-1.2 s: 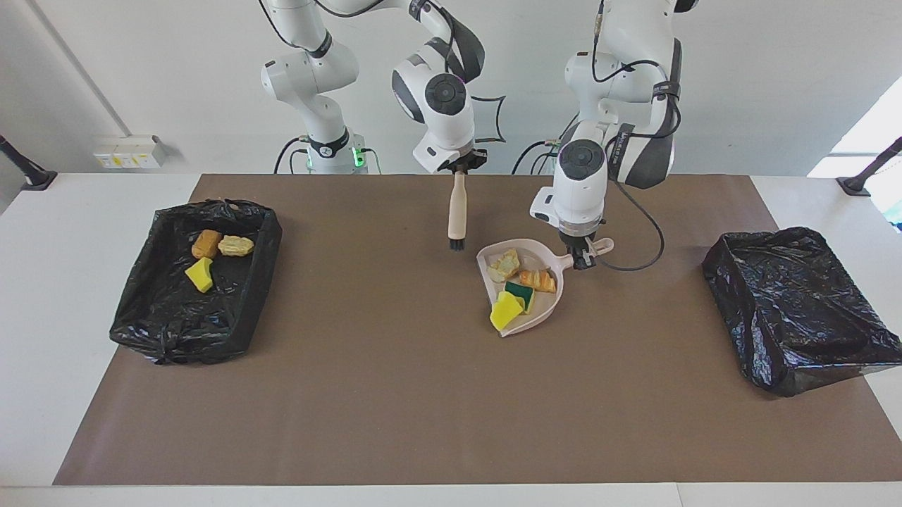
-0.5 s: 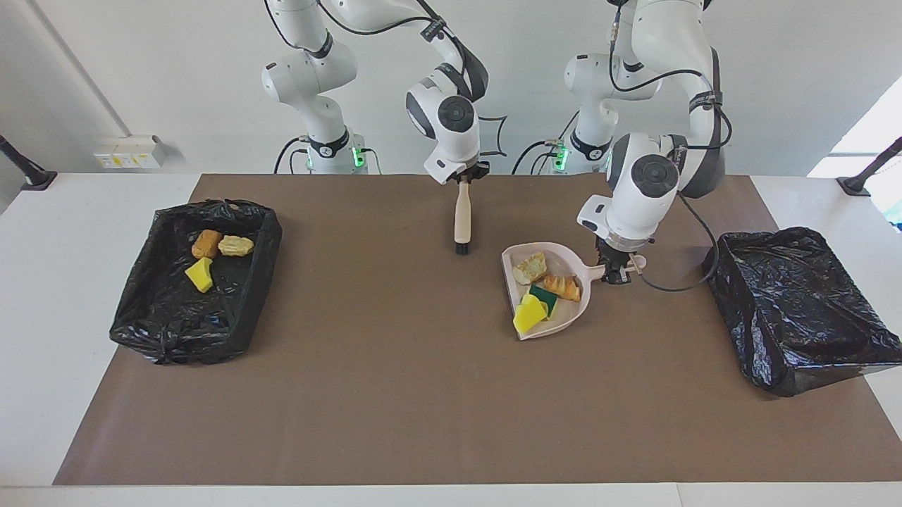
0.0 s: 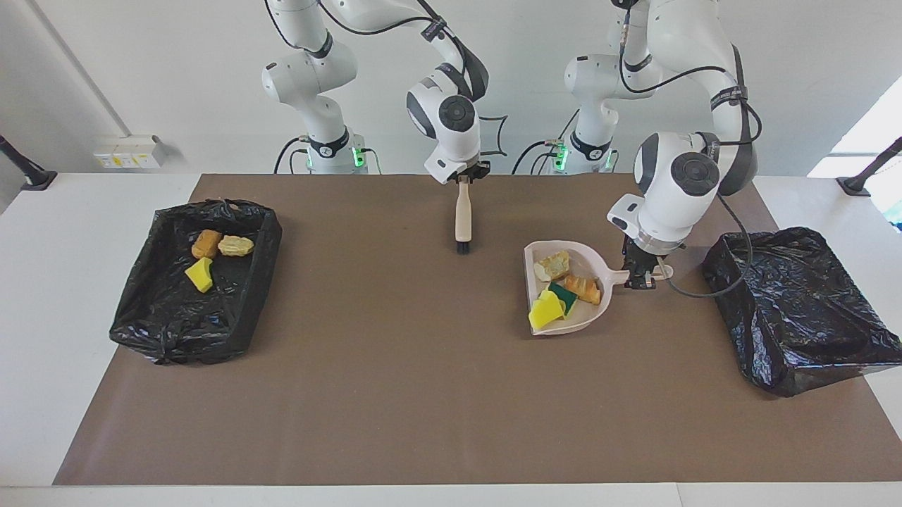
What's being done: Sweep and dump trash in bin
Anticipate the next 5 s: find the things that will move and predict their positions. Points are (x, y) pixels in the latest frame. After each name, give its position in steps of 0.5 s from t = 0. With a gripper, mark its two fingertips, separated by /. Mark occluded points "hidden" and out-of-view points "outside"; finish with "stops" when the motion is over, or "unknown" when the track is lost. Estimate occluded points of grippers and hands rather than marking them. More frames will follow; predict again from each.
pink dustpan: (572, 286) (592, 283) (602, 278) (623, 275) (694, 261) (777, 257) (833, 256) (862, 262) (874, 257) (879, 243) (829, 250)
pale bread piece: (551, 265) (572, 263) (583, 258) (605, 254) (673, 240) (753, 237) (807, 236) (807, 250) (774, 273) (774, 294) (774, 294)
orange croissant: (581, 289) (600, 285) (611, 281) (633, 279) (704, 265) (789, 257) (850, 251) (853, 260) (811, 277) stops
green-topped yellow sponge: (561, 299) (581, 296) (593, 292) (617, 289) (693, 275) (782, 271) (840, 268) (850, 282) (813, 298) stops
yellow sponge piece: (545, 310) (568, 308) (582, 303) (611, 302) (695, 289) (786, 285) (838, 283) (834, 301) (808, 317) stops
robot's left gripper: (627, 274)/(630, 286) (646, 271)/(649, 283) (656, 268)/(659, 280) (677, 268)/(682, 280) (740, 248)/(749, 259) (828, 234)/(840, 245) outside outside outside outside (891, 197)/outside
robot's right gripper: (459, 181)/(471, 181) (451, 188)/(485, 187) (409, 224)/(446, 227) (343, 250)/(384, 253) (293, 238)/(339, 241) (268, 207)/(318, 211) (198, 177)/(252, 182) (184, 154)/(235, 160) (185, 156)/(234, 162) (187, 157)/(236, 163) (193, 158)/(243, 162)

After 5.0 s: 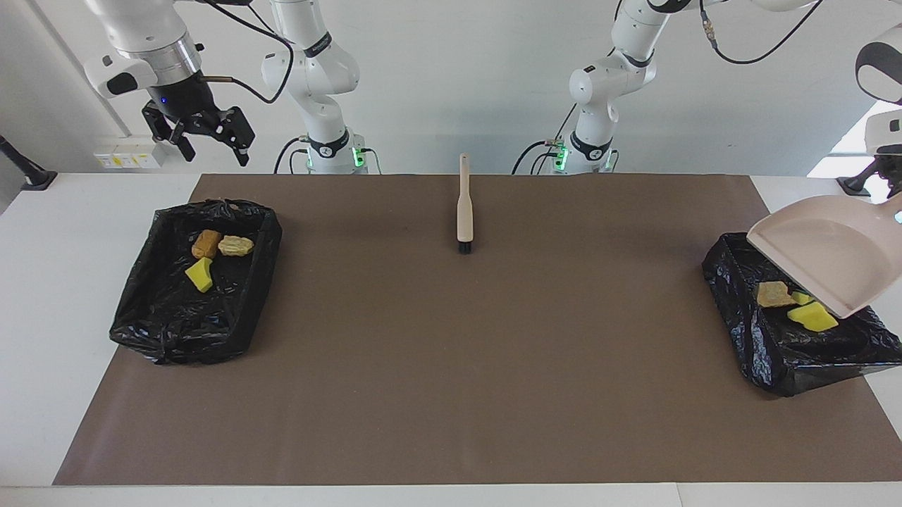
pink dustpan: (834, 249) (717, 270) (594, 283) (528, 306) (508, 329) (491, 340) (488, 345) stops
robot's left gripper: (896, 196)/outside (761, 214)/(777, 223) (613, 224)/(628, 229) (519, 250)/(532, 252) (492, 272)/(505, 273) (474, 287)/(487, 287) (484, 293)/(516, 292) (577, 250)/(619, 243) (639, 166)/(687, 165) (656, 140)/(704, 139) (659, 128)/(709, 127)

